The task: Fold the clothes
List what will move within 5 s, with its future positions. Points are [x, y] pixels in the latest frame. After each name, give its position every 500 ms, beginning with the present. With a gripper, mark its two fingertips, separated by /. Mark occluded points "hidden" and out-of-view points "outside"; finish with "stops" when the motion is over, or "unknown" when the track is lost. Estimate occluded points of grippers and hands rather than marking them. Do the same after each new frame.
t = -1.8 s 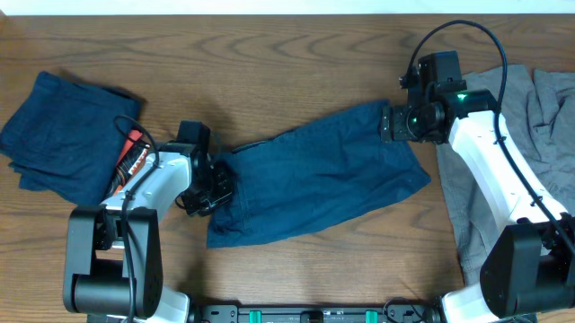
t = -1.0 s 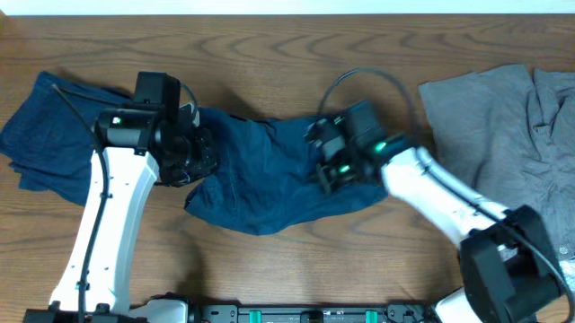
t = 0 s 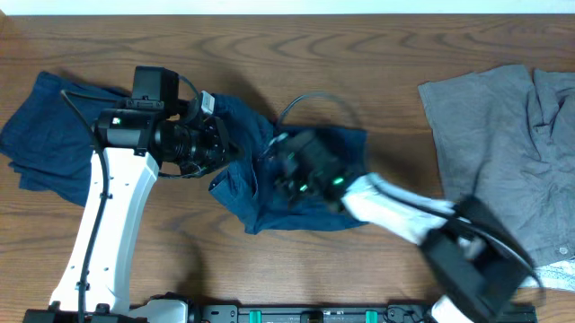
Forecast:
navy blue shorts: [289, 170] [299, 167] [307, 167] [313, 168] [315, 168] [326, 166] [343, 162] [346, 161] stops
robot's left gripper: [239, 154]/[241, 153] [259, 144]/[261, 143] [318, 151]/[320, 150] [306, 138]/[324, 136] [263, 119]/[280, 115] [260, 173]/[277, 169] [260, 206]/[279, 202] [269, 127]/[305, 128] [290, 154]/[307, 156] [277, 206]/[298, 206] [277, 168]/[311, 168]
robot's right gripper: [271, 182]/[274, 181] [353, 172]/[357, 171] [356, 177]/[358, 176] [361, 183]/[373, 181] [347, 147]/[364, 142] [320, 210]/[336, 206] [355, 170]/[376, 166] [361, 142]/[385, 137] [362, 184]/[389, 184] [364, 176]/[395, 174] [371, 171]/[404, 168]

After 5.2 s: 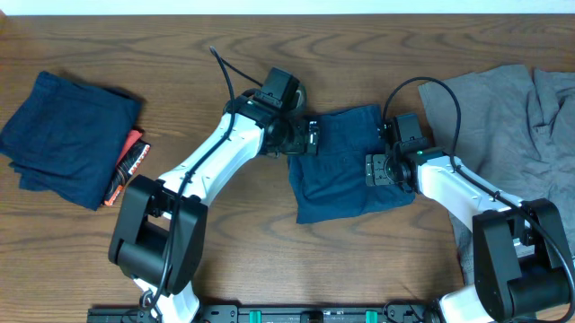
navy blue shorts: [349, 164] [349, 164] [349, 165] [270, 137] [160, 103] [128, 114] [96, 126] [76, 133] [73, 134] stops
robot's left gripper: [280, 146]/[319, 147] [286, 148]/[321, 147] [320, 156]/[323, 156] [259, 118]/[260, 118] [114, 94]/[115, 93] [39, 108]/[40, 108] [28, 121]/[30, 119] [13, 148]/[40, 110] [104, 105]/[135, 80] [213, 183]/[253, 174] [210, 199]/[254, 197]
robot's right gripper: [371, 172]/[404, 169] [372, 173]/[406, 171] [375, 178]/[409, 176] [393, 165]/[433, 164] [396, 168]/[437, 168] [396, 170]/[437, 169] [396, 169]/[437, 169] [395, 169]/[438, 168] [383, 159]/[426, 158] [366, 183]/[405, 187] [371, 197]/[412, 205]

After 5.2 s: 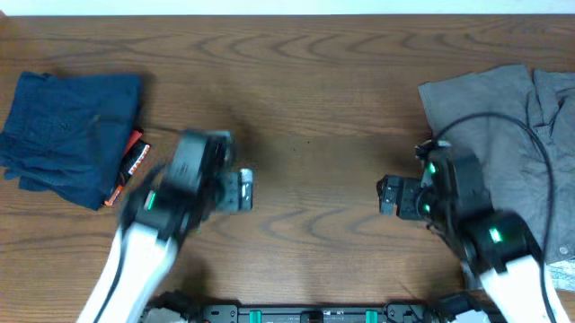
robot's left gripper: [209, 184]/[251, 186] [156, 195]/[209, 195] [154, 206]/[207, 207] [154, 224]/[206, 224] [153, 225]/[205, 225] [153, 225]/[205, 225] [153, 225]/[205, 225] [153, 225]/[205, 225] [128, 235]/[179, 220] [128, 198]/[171, 181] [139, 191]/[181, 177]
robot's right gripper: [379, 186]/[423, 189] [408, 188]/[459, 190] [409, 189]/[460, 191] [416, 194]/[467, 198] [421, 190]/[468, 190] [415, 181]/[465, 176] stops

